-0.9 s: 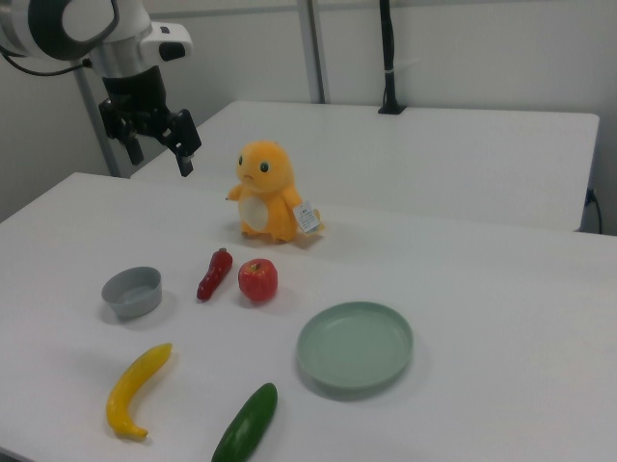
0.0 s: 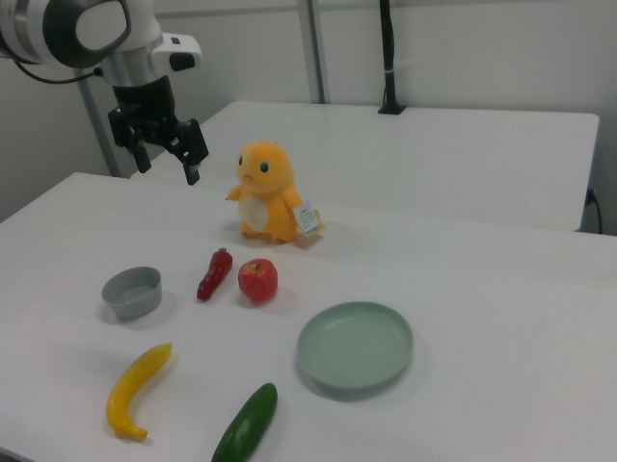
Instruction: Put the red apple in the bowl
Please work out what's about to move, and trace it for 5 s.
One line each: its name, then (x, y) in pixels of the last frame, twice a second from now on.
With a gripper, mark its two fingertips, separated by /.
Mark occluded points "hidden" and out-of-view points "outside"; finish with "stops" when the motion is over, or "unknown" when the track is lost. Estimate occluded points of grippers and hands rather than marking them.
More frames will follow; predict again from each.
red apple: (257, 280) (257, 280) (257, 280) (257, 280) (257, 280) (257, 280) (257, 280) (257, 280) (256, 280) (256, 280) (252, 264)
gripper: (193, 182)/(149, 171) (191, 181)/(146, 171) (205, 185)/(162, 175) (238, 191)/(197, 181) (260, 222)/(221, 214) (267, 244)/(229, 239) (273, 262)/(235, 258) (278, 278)/(239, 277) (273, 284)/(237, 284) (271, 285)/(240, 285) (270, 276)/(240, 276)

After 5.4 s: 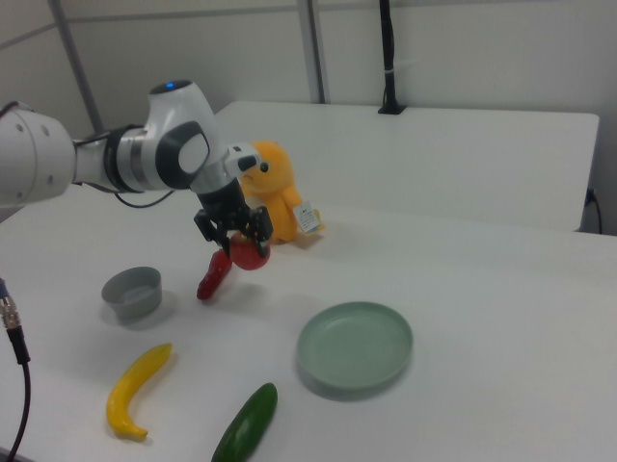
red apple: (250, 249) (212, 224) (174, 201) (155, 223) (135, 245) (124, 263) (124, 277) (124, 290) (127, 288) stops
gripper: (264, 254)/(234, 255) (238, 225)/(207, 226) (190, 207)/(156, 207) (144, 225)/(109, 225) (131, 250)/(99, 249) (143, 271)/(112, 270) (143, 283)/(111, 283) (147, 279)/(106, 280) (150, 244)/(108, 245) (161, 197)/(118, 195) (175, 178)/(134, 169)

